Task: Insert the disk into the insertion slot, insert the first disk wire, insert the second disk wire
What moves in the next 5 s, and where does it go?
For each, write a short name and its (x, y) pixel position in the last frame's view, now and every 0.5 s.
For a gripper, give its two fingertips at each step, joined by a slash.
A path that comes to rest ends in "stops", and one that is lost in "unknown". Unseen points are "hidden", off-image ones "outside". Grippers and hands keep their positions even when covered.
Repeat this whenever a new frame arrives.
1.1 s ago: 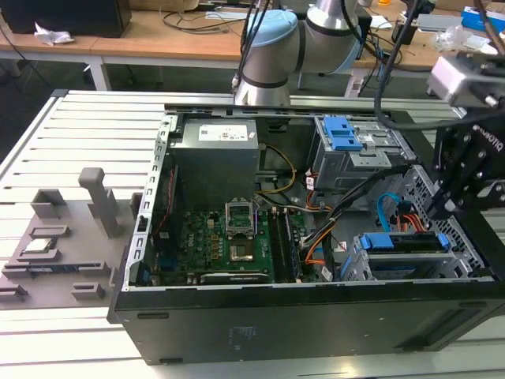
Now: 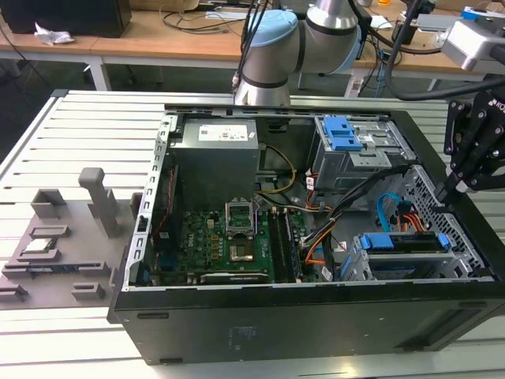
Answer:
black Robotiq gripper: (436, 197)/(443, 203) (435, 193)/(444, 206) (433, 189)/(446, 209) (420, 191)/(432, 213) (403, 196)/(414, 218) (394, 200)/(403, 220) (396, 206)/(401, 216) (395, 215)/(400, 223) (394, 223)/(399, 231) (396, 225)/(400, 233) (397, 227)/(402, 235)

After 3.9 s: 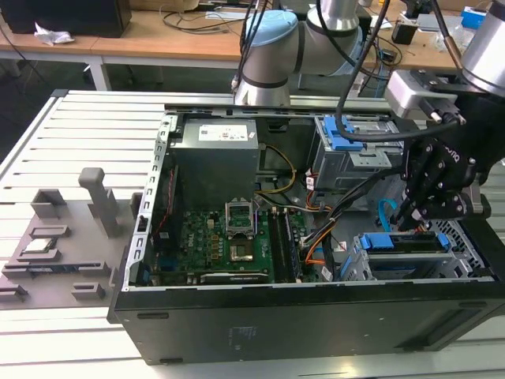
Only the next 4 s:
black Robotiq gripper: (394, 223)/(398, 231) (395, 225)/(400, 232) (397, 227)/(402, 234) (399, 229)/(403, 236) (400, 231)/(405, 238) (401, 233)/(406, 240) (399, 230)/(407, 242) (409, 210)/(417, 222) (415, 192)/(422, 204)

